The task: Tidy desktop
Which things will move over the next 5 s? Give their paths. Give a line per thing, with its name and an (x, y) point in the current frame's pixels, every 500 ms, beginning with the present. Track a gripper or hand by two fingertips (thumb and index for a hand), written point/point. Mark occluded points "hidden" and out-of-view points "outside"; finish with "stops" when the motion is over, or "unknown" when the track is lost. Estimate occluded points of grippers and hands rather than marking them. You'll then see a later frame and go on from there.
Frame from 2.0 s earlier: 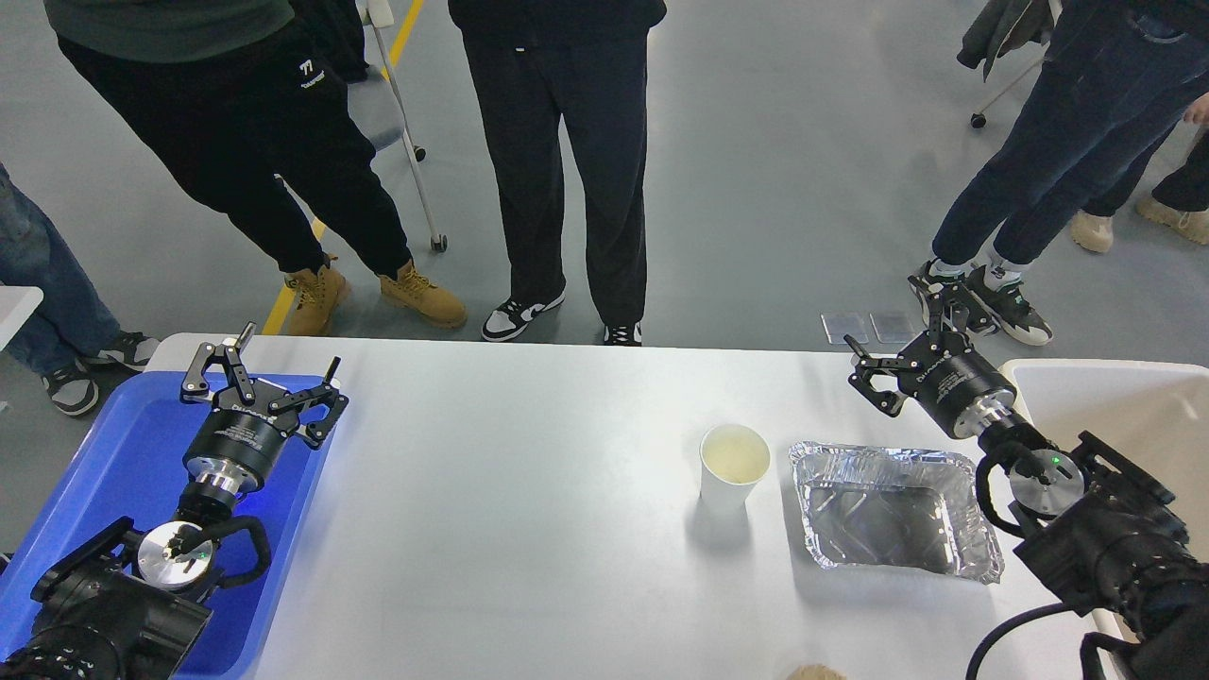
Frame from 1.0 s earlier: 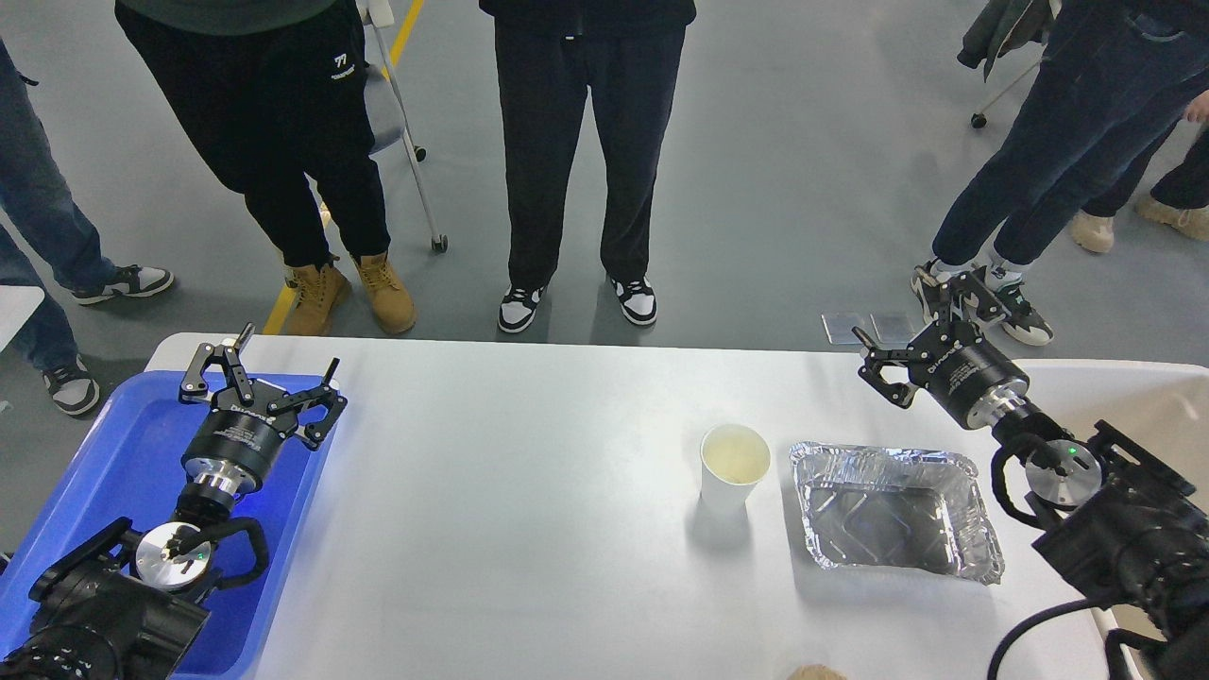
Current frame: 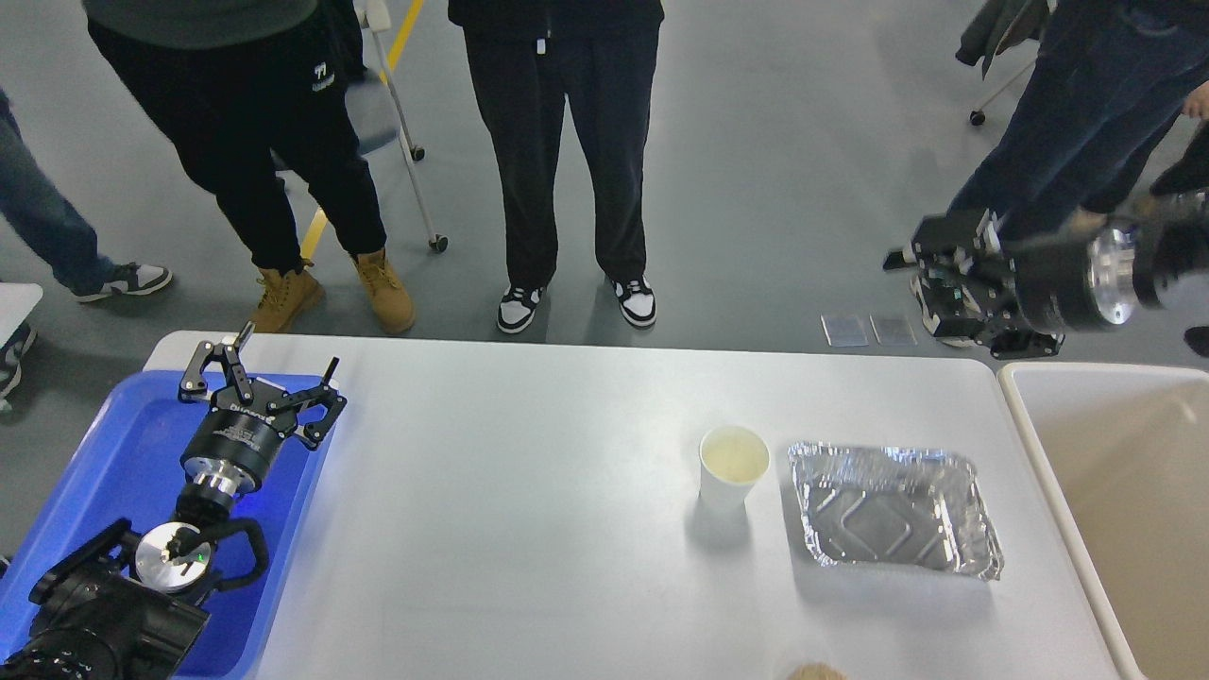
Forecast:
robot's right gripper: (878, 247)/(924, 307) (870, 319)/(957, 330) (827, 344)/(921, 321) (832, 406)/(925, 377) (896, 361)/(997, 337) (864, 342)/(963, 323) (735, 342)/(818, 332) (713, 414)/(788, 410) (726, 456)/(779, 452) (755, 452)/(755, 452) (757, 454)/(757, 454)

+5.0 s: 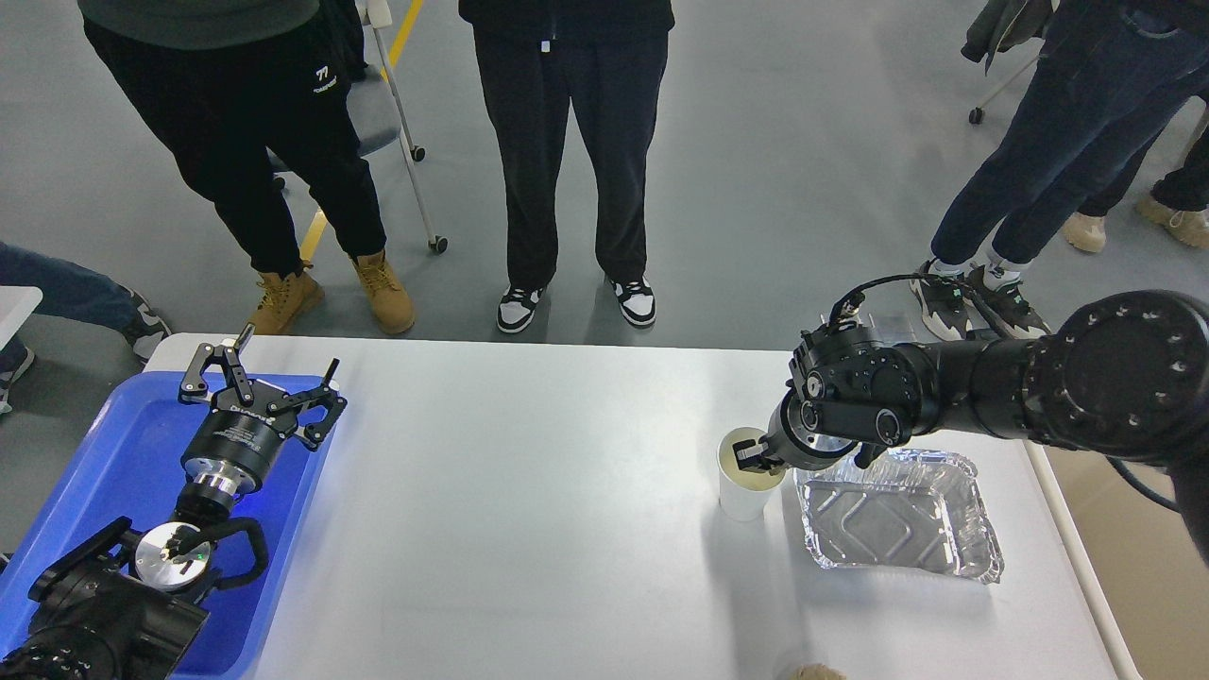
white paper cup: (750, 472) (780, 403) (846, 296) (1032, 144) (1194, 132) hidden hidden hidden hidden hidden hidden
robot's right gripper: (756, 454)/(756, 454) (784, 384)/(784, 384) (856, 266)/(856, 266) (1055, 123)/(1055, 123) outside outside outside outside outside/(1191, 556) outside/(1168, 371) (1169, 42)/(1097, 137)

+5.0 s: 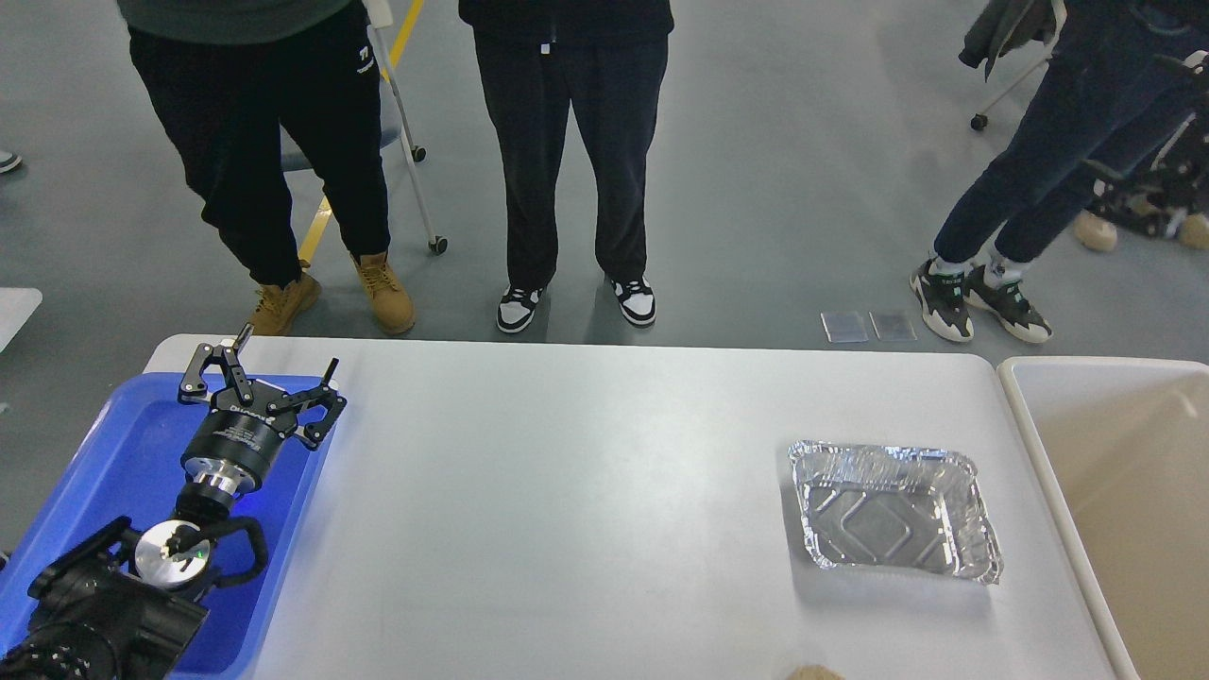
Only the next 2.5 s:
human hand: outside outside outside (196, 53)/(189, 96) (202, 76)/(191, 113) (210, 77)/(189, 115)
robot's right gripper: (1172, 50)/(1099, 144) outside/(942, 56) (815, 258)/(907, 256) (841, 339)/(935, 314) (842, 396)/(937, 382) (831, 441)/(924, 430)

